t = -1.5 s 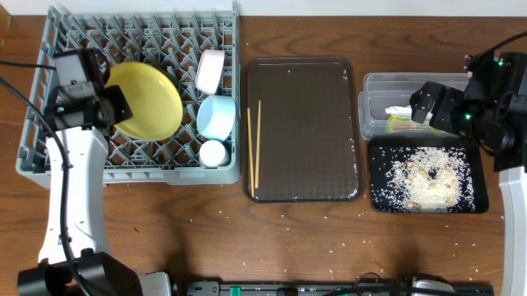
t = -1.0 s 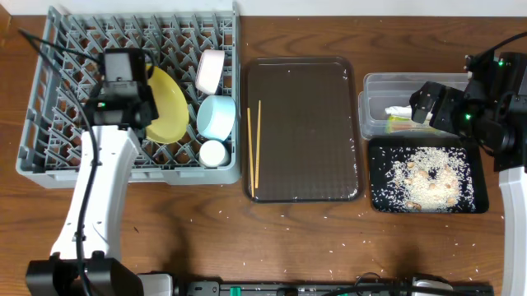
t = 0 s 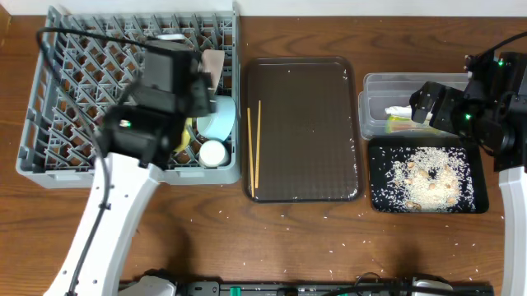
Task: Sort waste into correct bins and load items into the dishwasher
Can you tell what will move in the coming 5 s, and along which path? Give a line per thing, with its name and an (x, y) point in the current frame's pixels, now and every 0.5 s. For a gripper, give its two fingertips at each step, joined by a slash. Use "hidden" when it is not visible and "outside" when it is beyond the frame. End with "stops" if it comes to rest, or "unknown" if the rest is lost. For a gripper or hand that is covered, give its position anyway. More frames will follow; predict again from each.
wooden chopstick: (258, 144) (258, 144) (258, 144) (258, 144) (264, 146) (269, 143) (269, 125) hidden hidden hidden hidden
robot's left gripper: (163, 85)/(205, 83) (252, 125)/(287, 130) (255, 138)/(288, 141) (257, 139)/(289, 143) (254, 146)/(284, 147) (271, 156)/(273, 156) (258, 104)/(260, 104) (185, 44)/(187, 44) (169, 58)/(184, 59) (189, 81)/(210, 81) (261, 123)/(280, 125)

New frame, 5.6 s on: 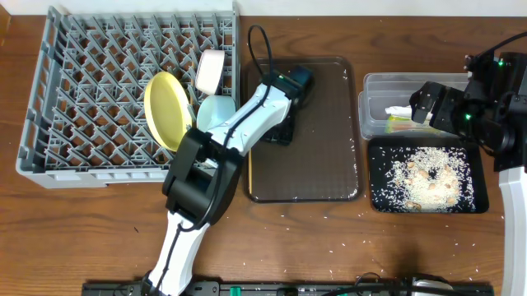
wooden chopstick: (249, 149) (249, 149) (249, 149) (249, 149) (252, 149) (252, 149) (252, 149) (254, 151) (258, 152) (261, 151) (266, 150)
robot's left gripper: (255, 136)/(274, 140) (244, 134)/(268, 138) (244, 135)/(266, 139) (244, 135)/(266, 140) (249, 133)/(271, 138) (250, 135)/(272, 139) (252, 139)/(274, 143) (252, 148)/(275, 152) (257, 151)/(276, 155) (258, 150)/(275, 154) (267, 150)/(268, 151)

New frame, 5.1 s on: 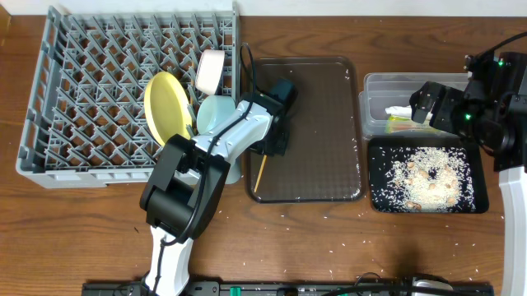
wooden chopstick: (267, 150) (263, 149) hidden hidden hidden hidden (198, 72) stops
robot's left gripper: (267, 150)/(268, 151) (265, 146)/(266, 146) (248, 87)/(249, 87) (175, 37)/(177, 37) (186, 43)/(187, 43) (173, 45)/(197, 48) (150, 39)/(178, 39) (146, 107)/(188, 105) (147, 124)/(190, 122) (138, 96)/(183, 95) (120, 151)/(162, 145)

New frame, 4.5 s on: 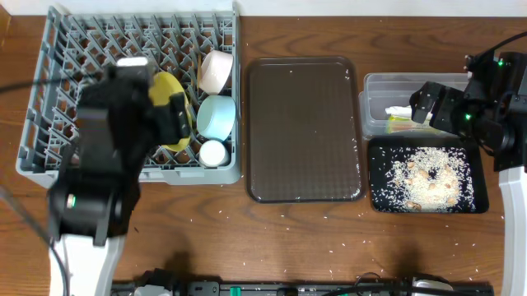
robot's left gripper: (138, 96)/(183, 95) (120, 151)/(162, 145) (130, 168)/(169, 163) (136, 172)/(174, 167) stops
robot's right gripper: (413, 98)/(457, 112) (413, 98)/(457, 112) (413, 98)/(457, 112) (413, 98)/(457, 112) (413, 98)/(457, 112) (413, 98)/(457, 112) (413, 100)/(459, 113) (416, 137)/(469, 138) (385, 165)/(435, 156) (378, 171)/(425, 162) (377, 173)/(423, 164)

